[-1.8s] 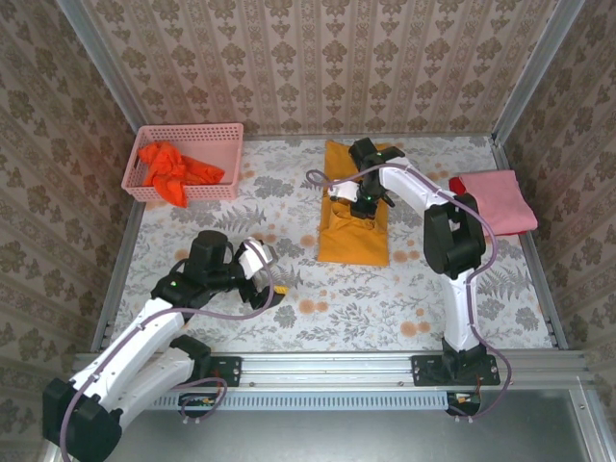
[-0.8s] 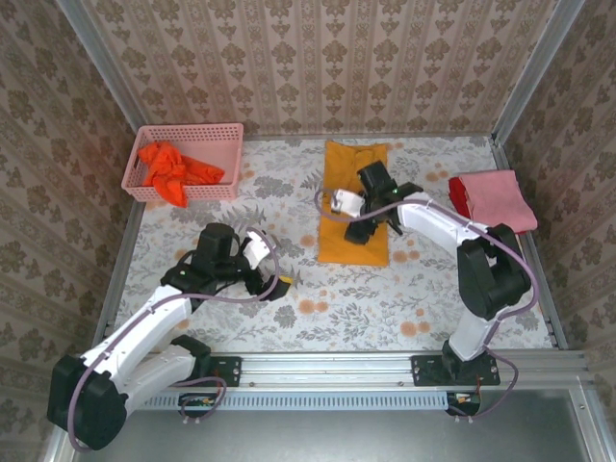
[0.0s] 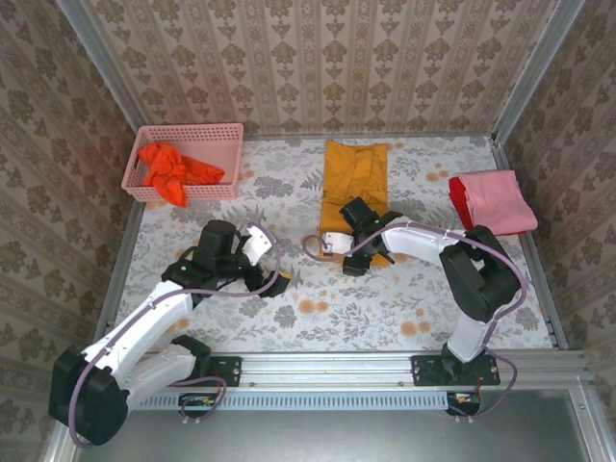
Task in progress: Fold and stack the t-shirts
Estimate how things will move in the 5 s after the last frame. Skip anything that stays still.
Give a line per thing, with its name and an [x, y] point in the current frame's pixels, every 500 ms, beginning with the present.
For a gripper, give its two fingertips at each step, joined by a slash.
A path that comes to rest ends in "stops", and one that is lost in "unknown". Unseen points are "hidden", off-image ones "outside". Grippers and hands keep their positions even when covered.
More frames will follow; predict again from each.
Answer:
mustard yellow printed t-shirt: [354, 203] [354, 202] [355, 215] [357, 233] [358, 239] [359, 240] [359, 236] [359, 230] [357, 226] stops
robot's left gripper: [270, 251]/[290, 277] [265, 253]/[287, 276] [260, 253]/[289, 250] [301, 223]/[315, 217] [320, 220]/[327, 217] [325, 221]/[325, 221] [324, 233]/[324, 233] stops
robot's right gripper: [347, 268]/[349, 251] [349, 255]/[349, 252] [352, 267]/[352, 266] [357, 284]/[358, 284] [359, 287]/[359, 287] [361, 289]/[361, 288] [361, 264]/[361, 264] [360, 223]/[360, 223] [350, 198]/[350, 197] [350, 198]/[350, 198] [342, 202]/[344, 189]

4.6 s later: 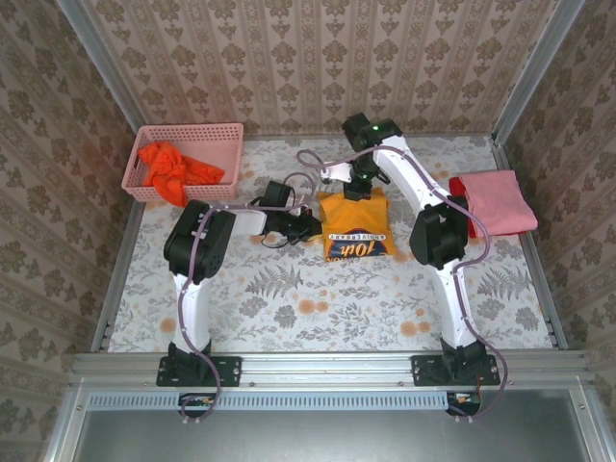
mustard yellow printed t-shirt: [355, 224] [355, 221] [351, 222] [351, 222] [350, 225] [347, 230] [343, 234] [337, 233] [331, 233] [325, 236] [323, 235]
robot's left gripper: [323, 235]/[323, 235] [323, 235]/[323, 235] [307, 233]/[316, 229] [318, 197]/[322, 195] [316, 202]/[316, 202] [309, 209]/[309, 209] [303, 224]/[303, 224] [300, 220]/[308, 216] [286, 237]/[312, 226] [287, 242]/[305, 235] [291, 241]/[295, 240]
robot's right gripper: [349, 198]/[349, 197] [340, 198]/[345, 179] [353, 171]/[377, 159] [369, 189]/[384, 191] [369, 191]/[370, 191] [363, 188]/[363, 188] [354, 197]/[366, 197] [351, 217]/[369, 218] [347, 230]/[360, 233] [344, 228]/[360, 232] [344, 222]/[361, 228]

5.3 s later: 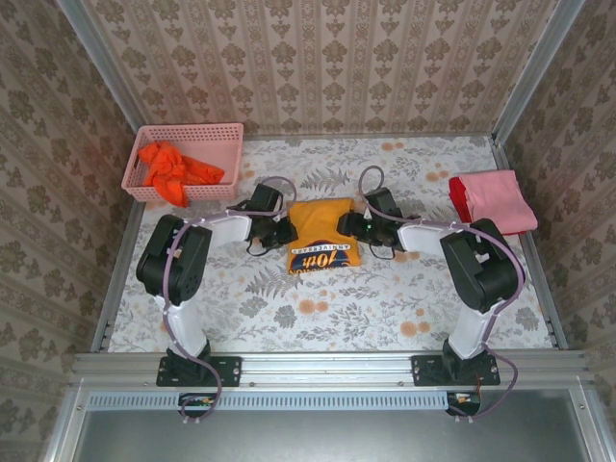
mustard yellow printed t-shirt: [322, 235] [322, 234] [325, 233] [355, 228] [421, 217] [456, 196] [471, 187] [483, 191] [491, 195] [496, 194] [498, 194]
robot's left gripper: [292, 240]/[295, 239] [293, 240]/[296, 239] [293, 239]/[299, 237] [285, 232]/[313, 226] [313, 218]/[338, 224] [318, 213]/[341, 227] [315, 210]/[338, 223] [314, 207]/[336, 220] [308, 204]/[331, 216] [306, 203]/[329, 214] [304, 201]/[326, 212]
robot's right gripper: [341, 227]/[358, 232] [331, 228]/[346, 232] [328, 229]/[329, 229] [365, 217]/[367, 217] [433, 204]/[435, 203] [463, 179]/[465, 178] [484, 167]/[486, 166] [496, 173]/[498, 172] [509, 183]/[511, 182] [506, 179]/[534, 164] [490, 175]/[521, 172]

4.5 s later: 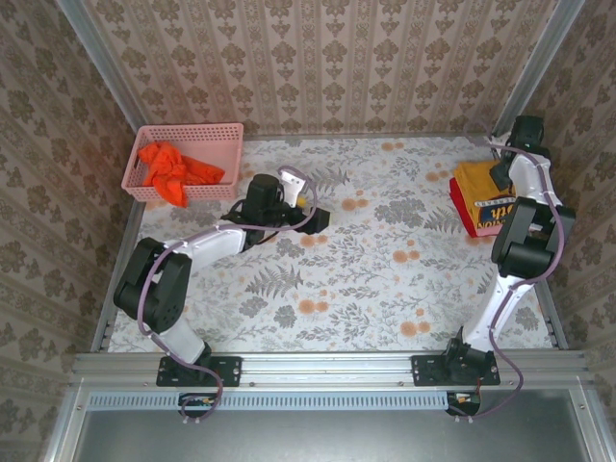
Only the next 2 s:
robot's left gripper: [306, 203]/[329, 214] [304, 201]/[327, 212] [268, 195]/[294, 201] [202, 200]/[236, 203] [185, 220]/[218, 221]
robot's right gripper: [506, 179]/[534, 165] [490, 174]/[521, 171] [475, 183]/[508, 189] [410, 200]/[443, 198] [407, 223]/[440, 221]

